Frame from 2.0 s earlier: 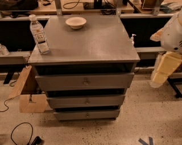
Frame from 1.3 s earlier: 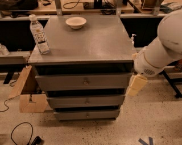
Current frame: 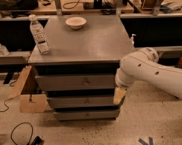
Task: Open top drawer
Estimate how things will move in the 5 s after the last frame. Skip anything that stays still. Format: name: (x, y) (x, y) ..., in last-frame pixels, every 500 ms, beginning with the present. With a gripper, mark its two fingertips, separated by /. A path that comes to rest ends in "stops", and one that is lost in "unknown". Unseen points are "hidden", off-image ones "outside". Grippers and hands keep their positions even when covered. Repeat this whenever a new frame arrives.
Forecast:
gray wooden drawer: (85, 78) (85, 78) (85, 78) (85, 78) (85, 79) (85, 81) (85, 82) stops
robot gripper: (116, 103)/(117, 71) (116, 101)/(117, 69) (115, 98)/(116, 68) (114, 96)/(114, 67) (112, 93)/(113, 74) (112, 89)/(112, 81) (112, 88)/(112, 82) stops

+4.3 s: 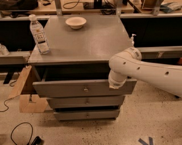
gray wooden drawer: (85, 82) (85, 82) (85, 82) (85, 82) (85, 82) (85, 82) (85, 83) (85, 86) (85, 87) (85, 89) (85, 91)
robot gripper: (112, 88)/(112, 82) (112, 88)/(112, 82) (112, 89)/(112, 82) (111, 98)/(112, 76) (111, 103)/(113, 72) (111, 102)/(114, 73) (112, 101)/(114, 79) (114, 97)/(114, 87) (115, 95)/(115, 89) (115, 97)/(115, 92) (115, 101)/(115, 96)

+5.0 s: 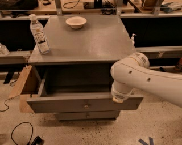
gray wooden drawer: (85, 91) (85, 93) (85, 94) (85, 94) (85, 94) (85, 94) (85, 94) (85, 93) (85, 90) (85, 89) (85, 89)
robot gripper: (115, 101)/(115, 96) (116, 104)/(116, 99) (116, 106)/(116, 99) (116, 108)/(116, 97) (115, 114)/(117, 92) (116, 116)/(119, 87) (119, 106)/(120, 85) (118, 105)/(119, 87) (118, 100)/(118, 88) (118, 97)/(117, 87) (118, 97)/(117, 82)

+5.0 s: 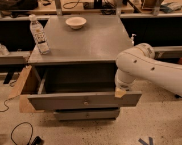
gray wooden drawer: (85, 89) (85, 89) (85, 89) (85, 89) (85, 89) (85, 89) (85, 89) (85, 95) (85, 99) (85, 102) (85, 104)
robot gripper: (118, 97)/(117, 82) (120, 95)/(120, 73) (122, 88)/(122, 79) (122, 87)/(122, 82) (120, 88)/(120, 84) (119, 88)/(119, 85) (118, 91)/(118, 88) (119, 97)/(119, 93) (118, 105)/(118, 101) (116, 113)/(116, 109) (113, 121)/(113, 116)

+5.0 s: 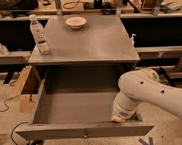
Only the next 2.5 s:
robot gripper: (113, 121)/(113, 116) (123, 110)/(123, 105) (133, 99)/(133, 95) (141, 91)/(140, 86) (144, 88)/(144, 83) (147, 84)/(147, 80)

